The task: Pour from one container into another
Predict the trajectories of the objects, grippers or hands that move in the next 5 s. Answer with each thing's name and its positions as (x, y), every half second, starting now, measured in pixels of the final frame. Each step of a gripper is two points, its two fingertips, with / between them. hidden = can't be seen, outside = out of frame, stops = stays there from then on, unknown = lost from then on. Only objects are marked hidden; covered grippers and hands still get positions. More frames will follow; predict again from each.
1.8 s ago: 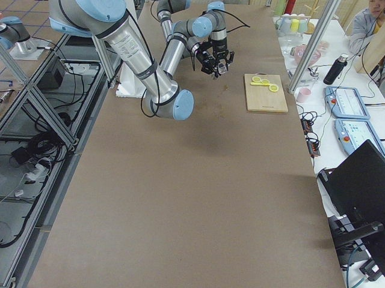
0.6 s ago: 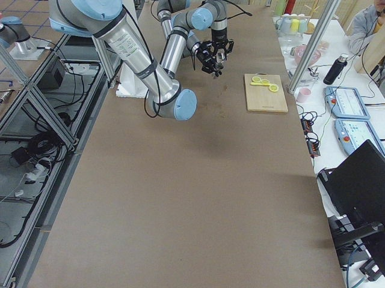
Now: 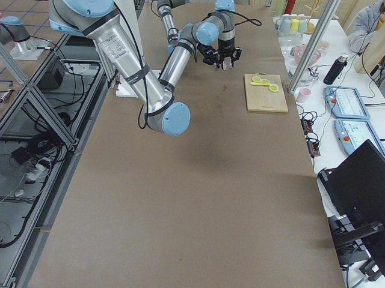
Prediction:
small clear glass cup: (227, 64) (230, 75) (232, 82) hidden hidden hidden hidden hidden hidden hidden hidden
steel jigger: (218, 62) hidden (235, 35) (234, 34) (230, 34) (225, 33) (215, 32) (213, 33) (212, 35) (211, 37) (210, 39)
robot's left gripper: (223, 66)/(220, 67) (230, 56)/(228, 58) (237, 41)/(235, 43) (240, 36)/(239, 38) (241, 37)/(240, 38) (227, 34)/(226, 36) (219, 33)/(218, 34) (218, 32)/(218, 33) (217, 33)/(218, 35) (215, 37)/(215, 38) (213, 38)/(214, 40)
robot's right gripper: (223, 68)/(232, 67) (226, 79)/(235, 78) (228, 85)/(237, 84) (230, 87)/(239, 87) (227, 95)/(236, 96) (221, 107)/(229, 109) (220, 118)/(228, 120) (220, 125)/(229, 127) (218, 131)/(226, 133) (216, 126)/(224, 128) (218, 123)/(226, 124)

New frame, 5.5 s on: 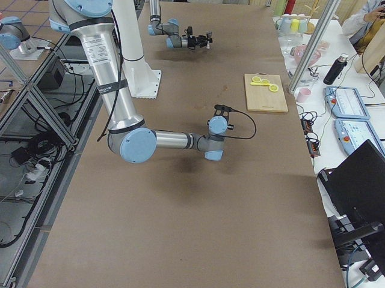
robot's left gripper: (212, 39)/(212, 41) (211, 39)/(211, 43) (209, 38)/(210, 45) (208, 35)/(209, 42) (208, 29)/(208, 35) (206, 20)/(206, 27) (205, 17)/(206, 26) (212, 17)/(210, 29) (225, 16)/(219, 28) (232, 13)/(227, 23) (228, 10)/(226, 17)
robot's right gripper: (218, 124)/(225, 126) (217, 125)/(225, 126) (215, 124)/(228, 126) (214, 123)/(229, 126) (215, 120)/(230, 122) (220, 115)/(236, 118) (230, 113)/(246, 118) (236, 119)/(249, 129) (241, 134)/(252, 147) (234, 160)/(242, 176) (219, 181)/(222, 201)

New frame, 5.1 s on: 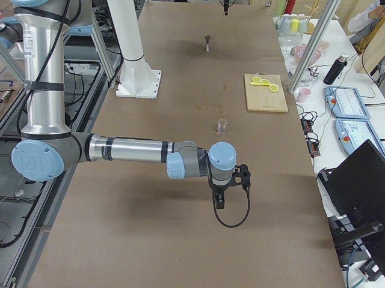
robot's left gripper: (227, 9)/(226, 16) (220, 3)/(222, 8) outside outside stops
robot's right gripper: (217, 183)/(219, 204) (213, 184)/(212, 206) (212, 188)/(213, 210) (209, 191)/(212, 212) stops

